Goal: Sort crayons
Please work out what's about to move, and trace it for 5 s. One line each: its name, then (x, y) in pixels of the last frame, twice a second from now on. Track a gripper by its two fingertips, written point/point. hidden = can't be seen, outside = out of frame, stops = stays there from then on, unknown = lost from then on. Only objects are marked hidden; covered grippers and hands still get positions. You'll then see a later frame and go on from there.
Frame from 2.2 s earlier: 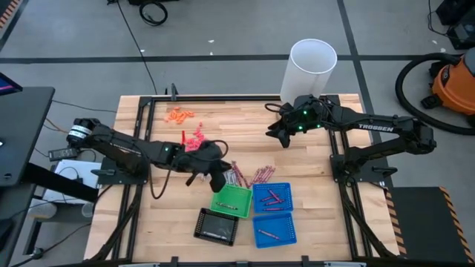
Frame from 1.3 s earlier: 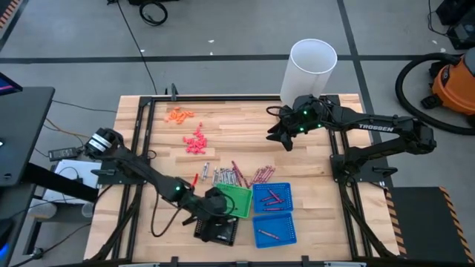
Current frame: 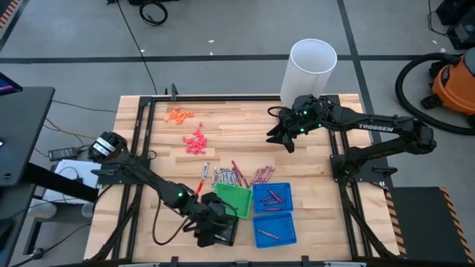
robot's left gripper: (221, 223)/(221, 229) (218, 197)/(219, 201) (221, 183)/(222, 184) (210, 171)/(211, 172) (201, 166)/(202, 168) (199, 166)/(206, 169) (200, 166)/(206, 170) (198, 170)/(200, 171) (205, 177)/(205, 178) (222, 191)/(222, 191) (227, 217)/(227, 217)

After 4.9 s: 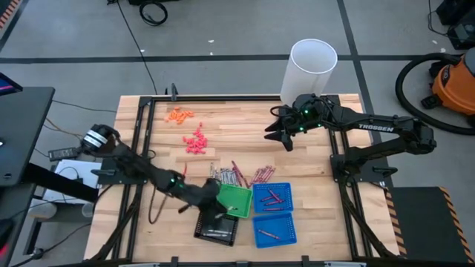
robot's left gripper: (226, 212)/(226, 212) (226, 225)/(226, 227) (229, 217)/(230, 223) (226, 186)/(227, 191) (212, 168)/(215, 171) (207, 164)/(212, 166) (204, 165)/(212, 165) (205, 161)/(213, 162) (210, 163)/(215, 164) (206, 165)/(209, 165) (207, 167)/(207, 167)

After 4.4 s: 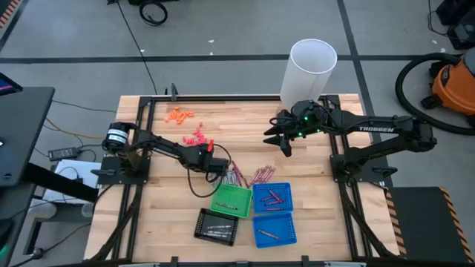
robot's left gripper: (206, 164)/(211, 165) (207, 166)/(208, 166) (217, 171)/(218, 171) (219, 181)/(219, 181) (228, 199)/(228, 199) (228, 223)/(228, 224) (225, 224)/(224, 228) (227, 203)/(227, 210) (220, 171)/(224, 175) (212, 162)/(219, 163) (210, 167)/(217, 169)

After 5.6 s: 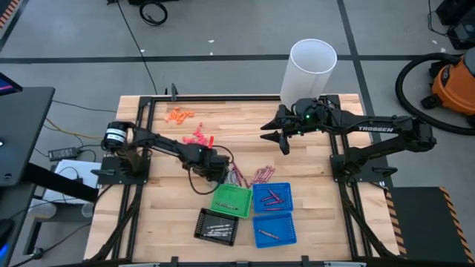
robot's left gripper: (206, 173)/(212, 175) (199, 176)/(203, 178) (202, 173)/(203, 173) (219, 180)/(220, 180) (224, 220)/(224, 221) (220, 224)/(220, 231) (220, 187)/(221, 193) (220, 176)/(220, 182) (221, 170)/(223, 176) (214, 162)/(217, 167) (211, 161)/(213, 167)
robot's right gripper: (260, 136)/(261, 129) (260, 136)/(261, 129) (260, 136)/(261, 129) (263, 137)/(263, 130) (260, 141)/(260, 133) (259, 142)/(259, 135) (253, 152)/(253, 146) (252, 164)/(252, 158) (239, 163)/(240, 156) (231, 161)/(233, 155) (232, 162)/(234, 156)

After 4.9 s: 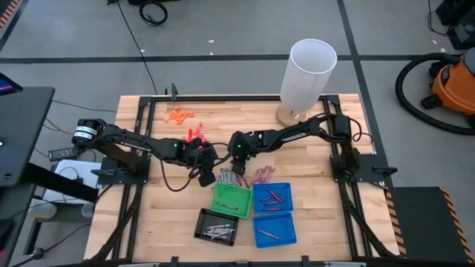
robot's left gripper: (211, 161)/(213, 167) (211, 161)/(214, 166) (212, 160)/(214, 166) (202, 162)/(204, 168) (190, 156)/(191, 162) (188, 152)/(189, 158) (187, 151)/(189, 157) (194, 150)/(195, 157) (204, 145)/(207, 151) (205, 133)/(209, 138) (210, 131)/(212, 138)
robot's right gripper: (231, 162)/(233, 156) (238, 160)/(240, 154) (244, 162)/(244, 156) (250, 175)/(246, 170) (251, 177)/(247, 171) (248, 177)/(245, 171) (250, 176)/(247, 171) (249, 172)/(249, 172) (244, 162)/(243, 161) (238, 162)/(238, 160) (247, 174)/(247, 172)

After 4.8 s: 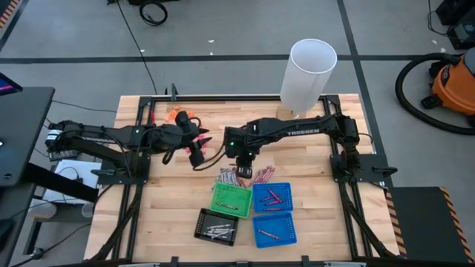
robot's left gripper: (210, 131)/(212, 138) (213, 133)/(214, 140) (216, 135)/(217, 143) (218, 146)/(217, 154) (216, 152)/(215, 159) (216, 154)/(216, 160) (215, 155)/(215, 160) (210, 157)/(211, 161) (206, 164)/(208, 167) (203, 169)/(205, 172) (208, 158)/(211, 157)
robot's right gripper: (239, 166)/(239, 165) (262, 188)/(263, 187) (270, 198)/(270, 197) (266, 197)/(267, 195) (269, 197)/(271, 194) (259, 184)/(261, 180) (242, 171)/(244, 168) (234, 162)/(237, 158) (229, 157)/(233, 151) (227, 157)/(230, 149) (236, 161)/(236, 152)

